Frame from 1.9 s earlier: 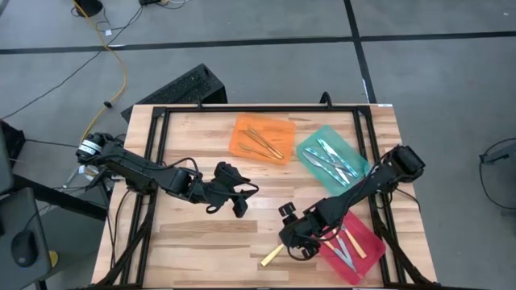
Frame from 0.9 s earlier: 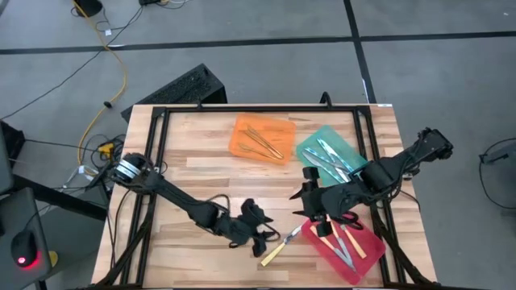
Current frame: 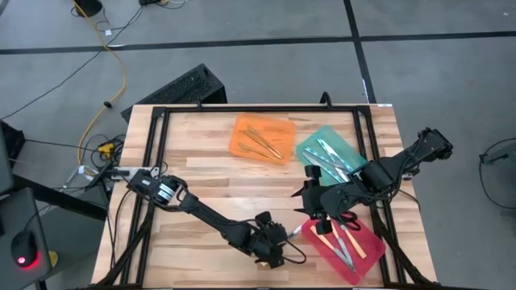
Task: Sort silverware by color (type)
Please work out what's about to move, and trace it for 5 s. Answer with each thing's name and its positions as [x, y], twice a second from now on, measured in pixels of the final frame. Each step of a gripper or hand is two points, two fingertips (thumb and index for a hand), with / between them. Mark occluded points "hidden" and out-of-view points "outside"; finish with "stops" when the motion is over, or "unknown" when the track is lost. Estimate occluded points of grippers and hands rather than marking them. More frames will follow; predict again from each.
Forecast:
knife with pale yellow handle: [282, 245] [282, 245] [282, 245] [280, 244] [271, 239] [268, 236] stops
robot's left gripper: [282, 231]/[285, 242] [265, 218]/[269, 228] [291, 234]/[293, 246] [291, 243]/[291, 255] [275, 232]/[276, 243] [270, 213]/[272, 225] [249, 192]/[255, 203] [238, 216]/[246, 226] [228, 227]/[234, 238] [206, 205]/[209, 219] [204, 211]/[201, 221]
robot's right gripper: [294, 210]/[292, 197] [295, 209]/[293, 196] [294, 209]/[293, 195] [295, 206]/[294, 193] [296, 205]/[295, 192] [295, 204]/[294, 192] [290, 204]/[290, 191] [280, 207]/[280, 194] [253, 235]/[251, 222] [241, 243]/[239, 231] [244, 249]/[242, 237]

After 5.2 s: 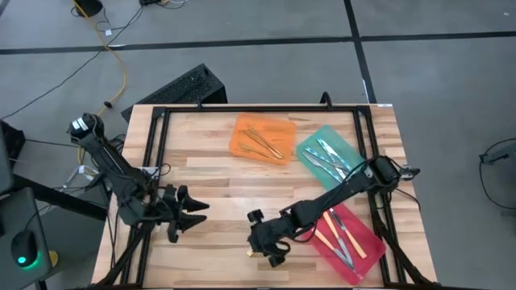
knife with pale yellow handle: [267, 234] [267, 234] [267, 234] [267, 234] [268, 234] [270, 236] [264, 233] [256, 230] [252, 213] [248, 193] [266, 168]
robot's left gripper: [209, 207]/[207, 218] [217, 211]/[217, 220] [217, 207]/[217, 215] [216, 205]/[217, 213] [216, 205]/[217, 213] [216, 205]/[217, 213] [216, 205]/[217, 213] [216, 206]/[217, 213] [217, 210]/[217, 218] [217, 211]/[217, 220] [217, 213]/[217, 223]
robot's right gripper: [252, 252]/[247, 241] [251, 253]/[245, 243] [253, 260]/[248, 250] [255, 254]/[250, 245] [259, 251]/[255, 242] [259, 248]/[257, 243] [254, 246]/[253, 241] [237, 239]/[236, 234] [225, 224]/[224, 219] [228, 200]/[227, 195] [243, 174]/[243, 169]

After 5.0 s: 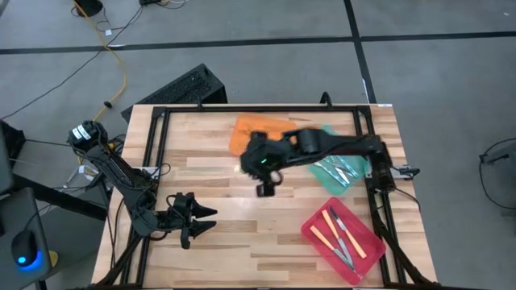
knife with pale yellow handle: [266, 168] [315, 147] [337, 170] [345, 206] [349, 228] [350, 233] [348, 235] [341, 239] [336, 243] stops
robot's left gripper: [217, 213]/[217, 223] [217, 211]/[218, 221] [217, 208]/[217, 218] [217, 207]/[217, 217] [216, 204]/[217, 214] [217, 203]/[218, 212] [220, 195]/[223, 203] stops
robot's right gripper: [243, 174]/[243, 169] [293, 145]/[294, 140] [320, 154]/[323, 150] [331, 189]/[334, 186] [333, 208]/[337, 206] [332, 220]/[336, 217] [332, 219]/[334, 216] [323, 225]/[325, 222] [318, 232]/[320, 229] stops

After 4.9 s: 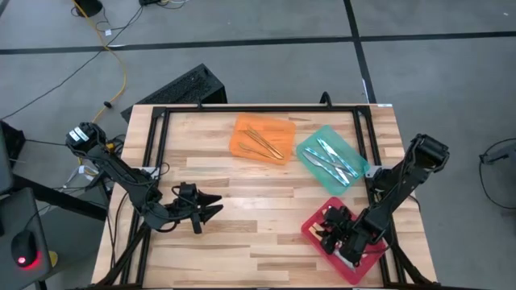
robot's left gripper: [222, 197]/[224, 205] [223, 200]/[225, 208] [224, 206]/[224, 213] [222, 203]/[218, 210] [211, 185]/[207, 192] [196, 160]/[192, 165] [194, 161]/[191, 168] [182, 164]/[175, 172] [184, 169]/[177, 178] [177, 172]/[167, 180] [180, 185]/[171, 195]
robot's right gripper: [315, 233]/[320, 225] [315, 231]/[318, 223] [307, 222]/[309, 213] [305, 201]/[305, 192] [311, 188]/[310, 179] [324, 167]/[323, 160] [330, 162]/[328, 154] [351, 153]/[346, 145] [355, 159]/[348, 151] [347, 164]/[342, 156] [331, 183]/[327, 175]

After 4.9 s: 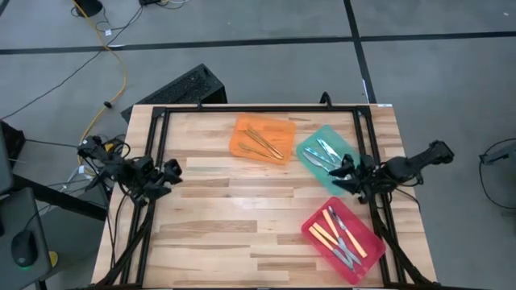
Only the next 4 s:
human hand: outside outside outside outside outside outside [0, 259]/[6, 246] [1, 257]/[9, 240] [2, 254]/[12, 234]
robot's left gripper: [183, 181]/[174, 190] [190, 192]/[183, 202] [195, 195]/[189, 205] [193, 199]/[186, 209] stops
robot's right gripper: [333, 180]/[329, 171] [329, 187]/[326, 177] stops

